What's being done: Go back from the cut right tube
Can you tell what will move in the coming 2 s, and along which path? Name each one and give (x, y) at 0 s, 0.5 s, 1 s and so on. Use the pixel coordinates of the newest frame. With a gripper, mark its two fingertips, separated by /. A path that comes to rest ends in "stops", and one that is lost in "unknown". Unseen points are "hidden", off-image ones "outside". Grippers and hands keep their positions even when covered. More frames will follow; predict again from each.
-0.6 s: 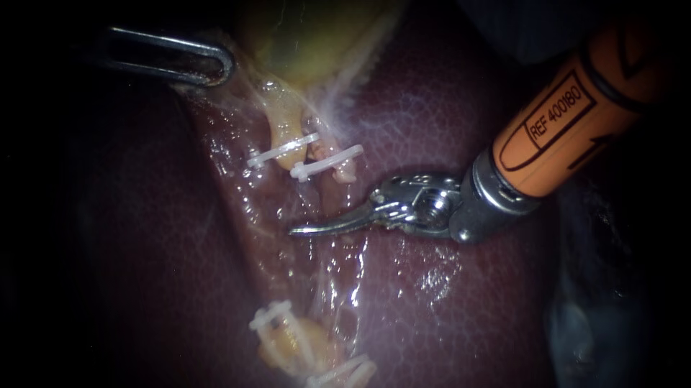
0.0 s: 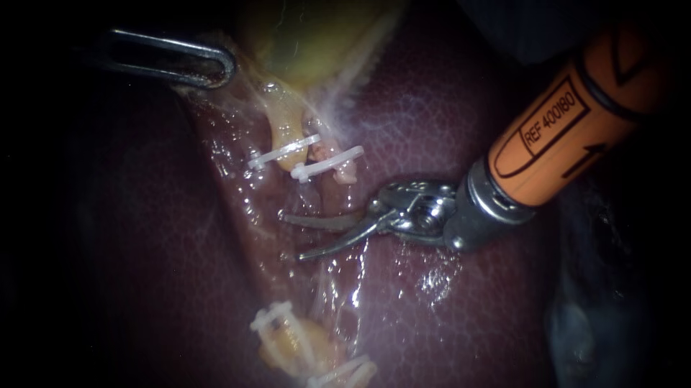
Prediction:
gallbladder with clipped tubes: (311, 56) (312, 57) (313, 57) (319, 61) (326, 66)
left gripper: (234, 64)/(232, 72) (236, 66)/(233, 74) (237, 68)/(234, 76) (259, 83)/(255, 92) (285, 103)/(282, 111)
right gripper: (281, 217)/(299, 258) (344, 207)/(355, 261) (407, 198)/(411, 264) (423, 196)/(425, 264) (428, 195)/(428, 263)

